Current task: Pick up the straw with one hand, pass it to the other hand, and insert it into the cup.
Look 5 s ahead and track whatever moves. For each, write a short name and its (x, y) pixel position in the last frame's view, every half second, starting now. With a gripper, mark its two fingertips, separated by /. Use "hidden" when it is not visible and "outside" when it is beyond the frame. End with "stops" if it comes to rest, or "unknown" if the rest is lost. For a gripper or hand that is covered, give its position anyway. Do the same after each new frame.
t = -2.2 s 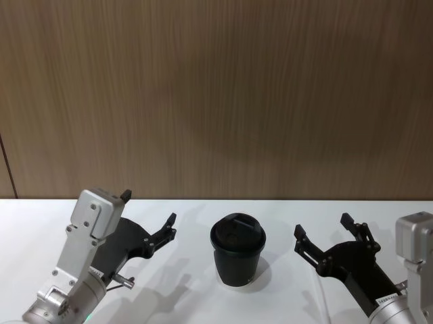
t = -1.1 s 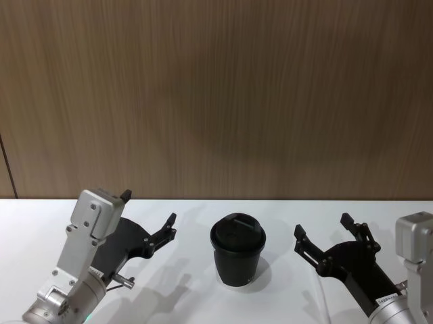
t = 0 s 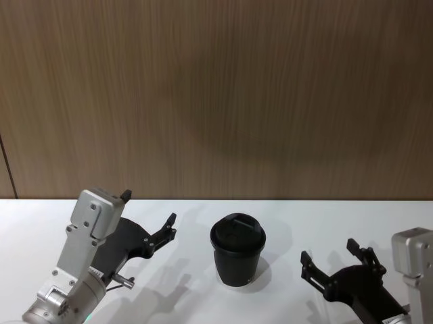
white straw: (320, 288) (320, 288) (320, 288) (320, 288) (320, 288) (320, 288) (320, 288) (319, 289) (319, 289) (318, 289) (308, 289)
robot's right gripper: (306, 253)/(350, 240) (297, 275)/(340, 259) (296, 282)/(339, 267) (301, 293)/(343, 279) (302, 304)/(344, 289) (301, 308)/(342, 294) (299, 310)/(340, 297) (298, 313)/(339, 300) (298, 315)/(339, 303) (306, 313)/(330, 306) (316, 313)/(322, 311)

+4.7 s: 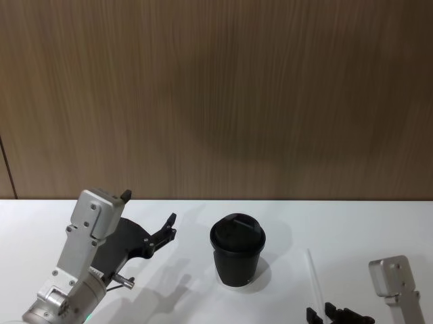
white straw: (317, 289) (301, 289) (310, 273) (320, 248) (332, 210) (332, 178) (325, 159) (310, 160) (295, 162) (287, 163) (286, 163)
robot's left gripper: (130, 191)/(173, 214) (129, 191)/(173, 215) (129, 191)/(173, 214) (129, 191)/(173, 214) (129, 191)/(173, 214) (129, 191)/(173, 214) (130, 191)/(173, 214) (129, 191)/(173, 214) (132, 192)/(174, 216) (148, 195)/(187, 224) (164, 199)/(197, 233)
robot's right gripper: (310, 313)/(327, 308) (318, 313)/(321, 312) (323, 304)/(325, 304) (336, 276)/(337, 276) (349, 240)/(350, 239) (352, 208)/(354, 207) (348, 192)/(349, 191) (330, 193)/(332, 192) (320, 197)/(321, 195) (317, 198)/(318, 196) (316, 198)/(317, 196)

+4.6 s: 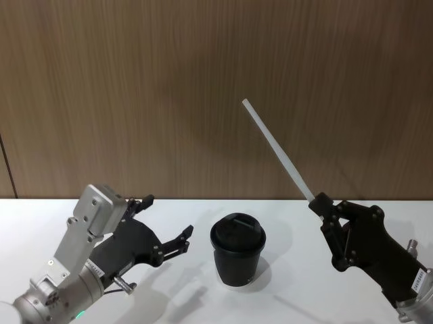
robot's left gripper: (153, 196)/(190, 226) (166, 198)/(198, 233) (174, 187)/(204, 224) (191, 176)/(222, 212) (218, 167)/(249, 202) (233, 160)/(262, 192) (243, 158)/(269, 186) (251, 152)/(276, 179) (259, 148)/(283, 175) (267, 145)/(291, 171) (273, 143)/(299, 168)

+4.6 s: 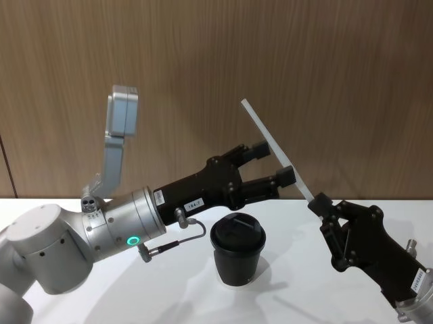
white straw: (286, 163) (286, 162) (286, 162) (285, 162) (284, 163) (283, 163) (279, 164) (269, 165) (258, 167) (248, 169) (238, 169)
robot's left gripper: (268, 144)/(293, 171) (274, 142)/(299, 168) (281, 146)/(297, 160) (285, 152)/(289, 156) (284, 154)/(287, 155) (284, 154)/(285, 155) (284, 154)/(285, 155) (273, 153)/(274, 154) (258, 156)/(259, 157) (251, 159)/(252, 160) (240, 158)/(242, 159)
robot's right gripper: (316, 198)/(317, 196) (316, 198)/(317, 196) (316, 198)/(317, 196) (316, 198)/(317, 196) (316, 198)/(317, 196) (311, 200)/(318, 190) (302, 209)/(323, 180) (298, 216)/(329, 175) stops

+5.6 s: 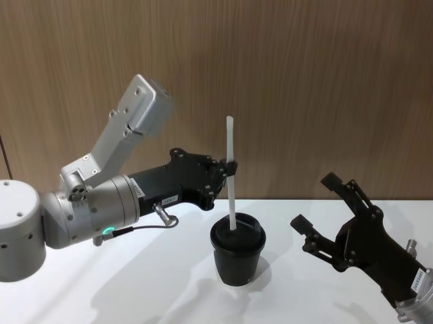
white straw: (231, 173) (230, 177) (228, 178) (226, 177) (228, 178) (228, 178) (229, 179) (227, 181) (230, 189) (238, 212) (239, 227)
robot's left gripper: (233, 162)/(234, 163) (232, 166)/(233, 167) (230, 168)/(231, 169) (228, 166)/(229, 167) (230, 167)/(230, 168) (231, 167)/(232, 168) (231, 168)/(232, 170) (229, 170)/(230, 171) (231, 174)/(232, 175) (231, 169)/(242, 181) (226, 162)/(250, 189)

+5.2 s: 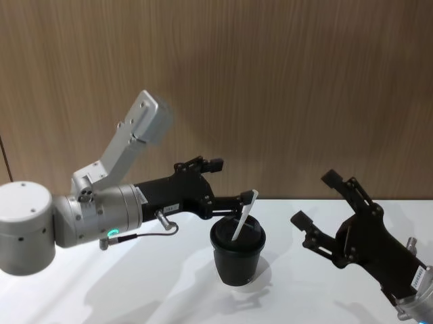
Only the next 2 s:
robot's left gripper: (222, 163)/(250, 195) (209, 174)/(238, 208) (205, 171)/(235, 208) (216, 163)/(247, 202) (223, 161)/(255, 201)
robot's right gripper: (298, 212)/(329, 172) (291, 193)/(323, 162) (278, 180)/(312, 154) (271, 169)/(308, 147) (265, 166)/(303, 147)

